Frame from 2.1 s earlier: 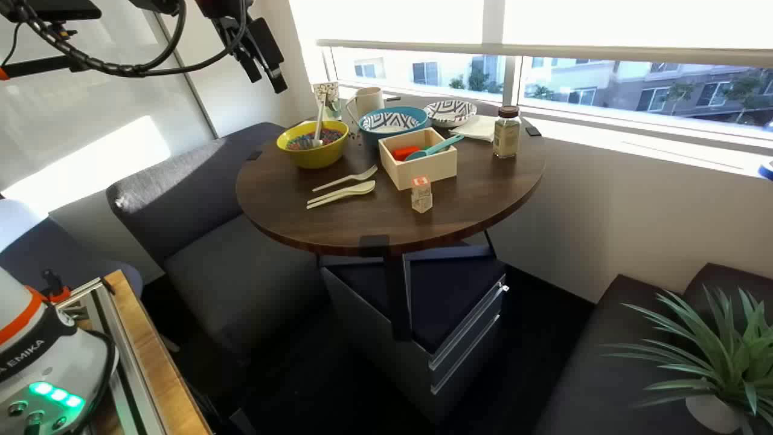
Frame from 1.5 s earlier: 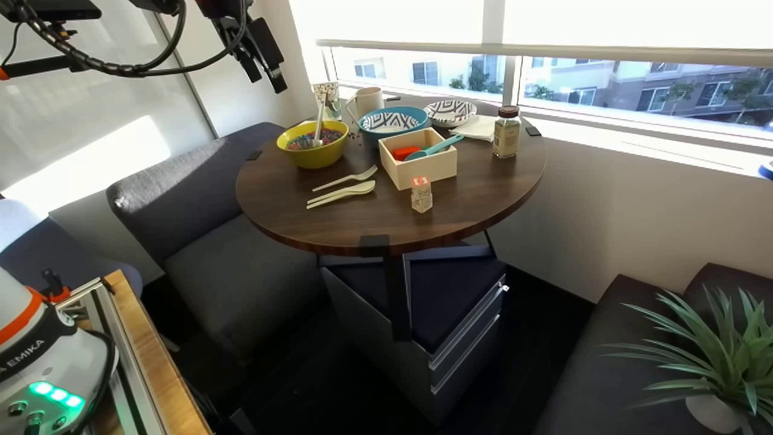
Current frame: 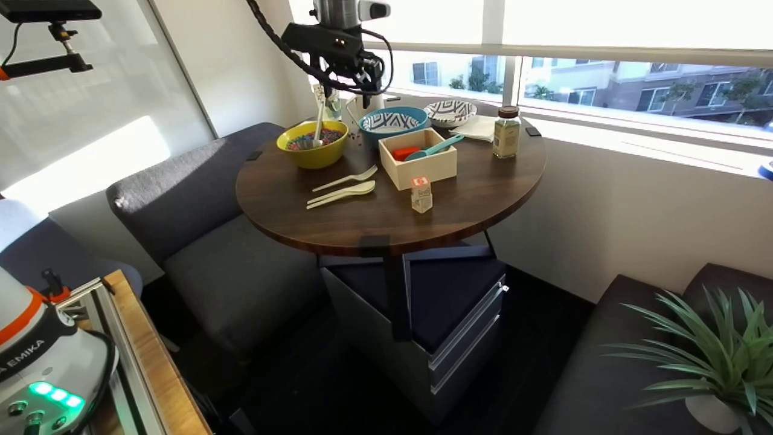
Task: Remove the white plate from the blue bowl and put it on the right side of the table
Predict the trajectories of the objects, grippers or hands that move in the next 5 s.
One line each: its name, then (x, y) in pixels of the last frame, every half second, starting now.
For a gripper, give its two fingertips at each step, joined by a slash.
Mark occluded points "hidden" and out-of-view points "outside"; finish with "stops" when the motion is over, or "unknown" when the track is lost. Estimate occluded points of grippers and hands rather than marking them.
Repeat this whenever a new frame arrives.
gripper: (365, 107)/(330, 98) (375, 117)/(344, 106) (377, 116)/(345, 104) (375, 119)/(345, 110) (379, 127)/(350, 117) (378, 129)/(350, 119) (377, 121)/(350, 112) (379, 116)/(352, 106) (378, 116)/(352, 102) (376, 117)/(352, 101) (370, 115)/(351, 101)

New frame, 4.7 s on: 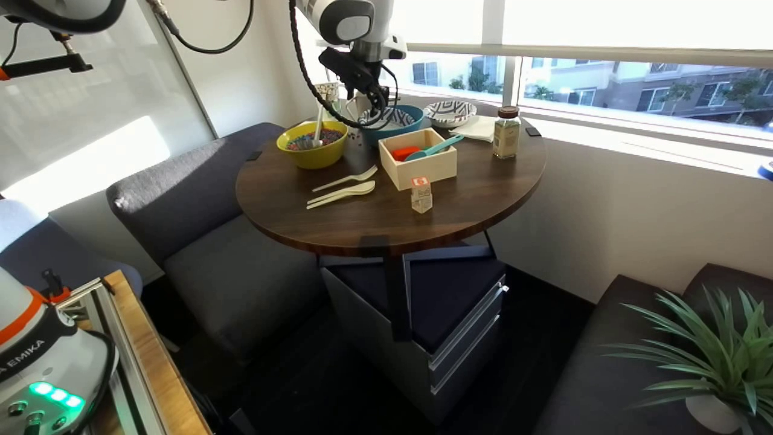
white patterned paper plate: (386, 120) (382, 118) (380, 116) (378, 115) (375, 113) (369, 114) (372, 108) (378, 100) (403, 74) (456, 68) (470, 104)
gripper: (373, 116)/(351, 101) (370, 113)/(352, 100) (364, 107)/(358, 102) (363, 108)/(359, 106) (359, 104)/(358, 104) (351, 105)/(350, 104) (346, 103)/(345, 103) (354, 94)/(353, 94) (379, 72)/(378, 72) (423, 67)/(422, 68) (433, 100)/(432, 101)

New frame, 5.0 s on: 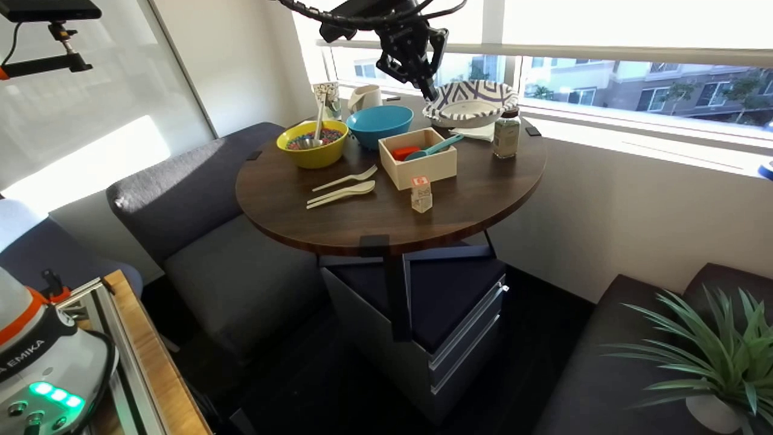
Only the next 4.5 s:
white patterned paper plate: (470, 104) (473, 113) (487, 133) (501, 154) (510, 167) (508, 160) (503, 167) stops
gripper: (433, 100)/(432, 101) (437, 109)/(435, 109) (444, 116)/(443, 117) (461, 154)/(460, 154) (473, 170)/(471, 170) (474, 163)/(473, 163) (483, 149)/(463, 158) (481, 84)/(434, 102) (444, 40)/(394, 47) (394, 40)/(357, 30)

